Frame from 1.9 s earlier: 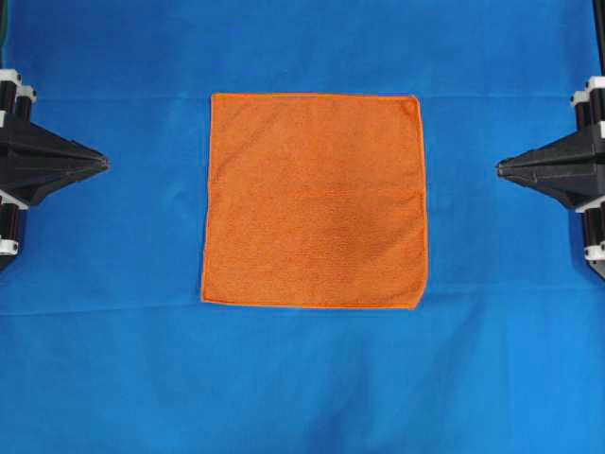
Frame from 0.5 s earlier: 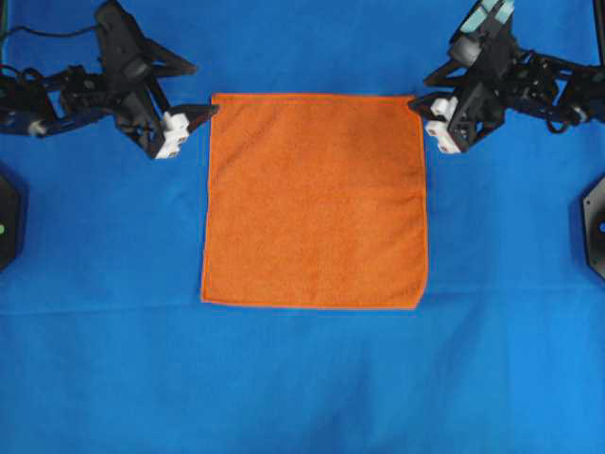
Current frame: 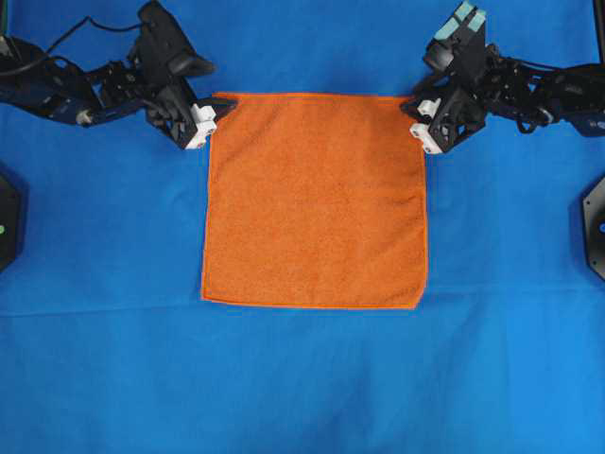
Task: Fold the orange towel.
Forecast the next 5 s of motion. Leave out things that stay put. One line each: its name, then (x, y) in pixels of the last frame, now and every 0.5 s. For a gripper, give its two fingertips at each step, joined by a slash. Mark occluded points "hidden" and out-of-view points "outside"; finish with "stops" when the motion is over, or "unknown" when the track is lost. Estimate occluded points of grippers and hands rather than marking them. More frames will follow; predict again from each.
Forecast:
orange towel: (316, 201) (316, 199) (315, 192) (315, 217) (314, 238) (314, 246) stops
robot's left gripper: (215, 67)/(238, 104) (231, 94)/(233, 97) (223, 81)/(225, 85) (219, 132)/(220, 136) (215, 237)/(215, 241) (226, 271)/(226, 275) (225, 273)/(223, 302) (221, 219)/(219, 273) (220, 168)/(225, 219) (214, 179)/(220, 225) (215, 201)/(216, 205)
robot's right gripper: (397, 113)/(420, 83) (404, 103)/(413, 91) (405, 90)/(414, 77) (400, 139)/(407, 124) (409, 245)/(411, 229) (413, 270)/(415, 254) (410, 298)/(415, 250) (401, 266)/(410, 217) (400, 213)/(416, 168) (401, 221)/(418, 177) (406, 227)/(410, 211)

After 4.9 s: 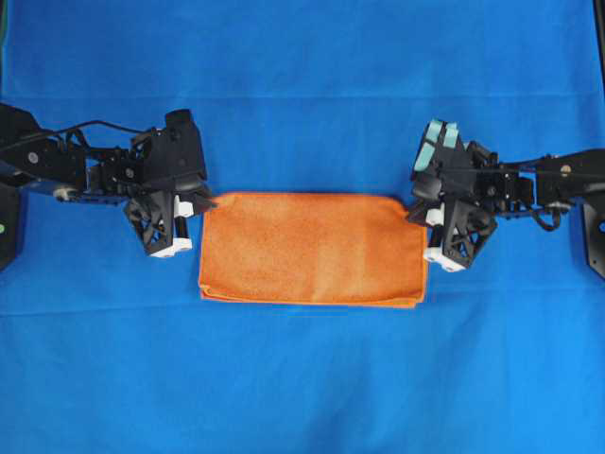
orange towel: (313, 249) (311, 249) (314, 219) (324, 194) (329, 168) (347, 151) (398, 154) (399, 161) (363, 169) (344, 171) (333, 172)
robot's left gripper: (214, 200)/(215, 207) (211, 198)/(211, 203) (198, 185)/(198, 190) (211, 196)/(211, 201) (284, 248)/(283, 254) (336, 261)/(334, 267) (423, 271)/(422, 277) (407, 276)/(406, 281) (321, 281)/(321, 287) (315, 277)/(313, 293) (288, 265)/(281, 311)
robot's right gripper: (406, 228)/(411, 212) (404, 222)/(408, 206) (418, 197)/(423, 178) (419, 164)/(425, 145) (383, 59)/(392, 41) (330, 22)/(339, 4) (390, 32)/(400, 14) (385, 52)/(394, 35) (316, 62)/(322, 45) (315, 63)/(321, 44) (321, 77)/(339, 26)

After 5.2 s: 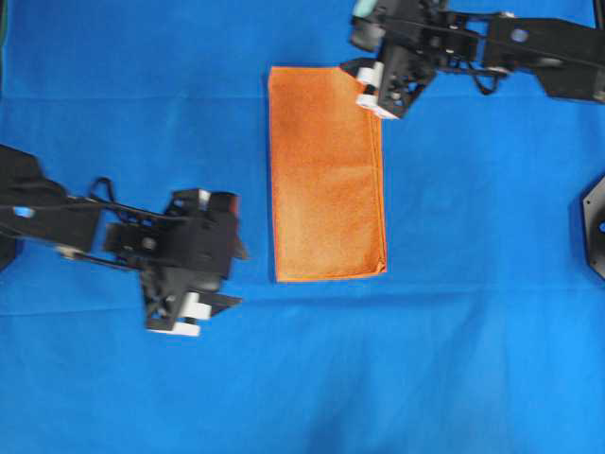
orange towel: (327, 174) (327, 174) (327, 174) (327, 174) (327, 174) (327, 173) (328, 170) (327, 165) (325, 151) (325, 153) (324, 172)
robot's left gripper: (249, 257)/(241, 303) (199, 173)/(198, 222) (166, 137)/(170, 185) (177, 121)/(183, 169) (237, 57)/(260, 107) (264, 47)/(290, 88) (277, 59)/(285, 72) (283, 66)/(285, 69) (288, 45)/(290, 49) (283, 45)/(285, 49) (278, 107)/(279, 111)
robot's right gripper: (336, 76)/(356, 24) (395, 125)/(414, 71) (427, 171)/(439, 116) (417, 143)/(434, 91) (370, 84)/(396, 42) (353, 95)/(377, 58) (366, 93)/(375, 80) (365, 93)/(374, 80) (366, 68)/(376, 56) (364, 65)/(374, 51) (363, 120)/(371, 103)

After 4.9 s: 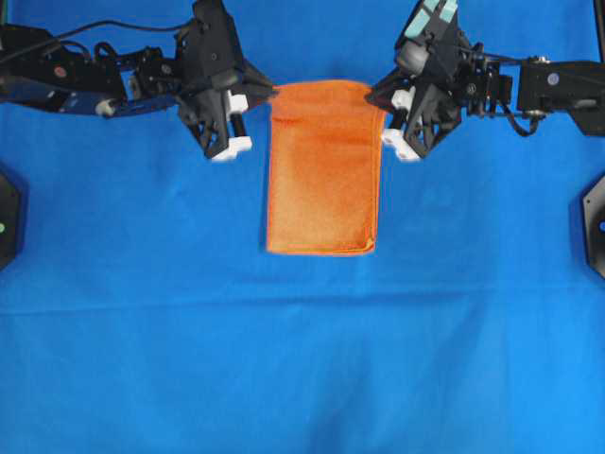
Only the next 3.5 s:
orange towel: (324, 167) (324, 190) (324, 201) stops
robot's left gripper: (278, 88)/(279, 93) (276, 186)/(276, 190) (273, 224)/(273, 229) (274, 217)/(273, 247) (259, 181)/(256, 235) (176, 135)/(176, 195) (106, 144)/(106, 203) (99, 147)/(99, 205)
robot's right gripper: (363, 105)/(372, 89) (371, 183)/(377, 166) (369, 224)/(374, 207) (358, 242)/(370, 199) (366, 210)/(383, 155) (444, 175)/(460, 111) (503, 198)/(512, 136) (502, 200)/(511, 140)

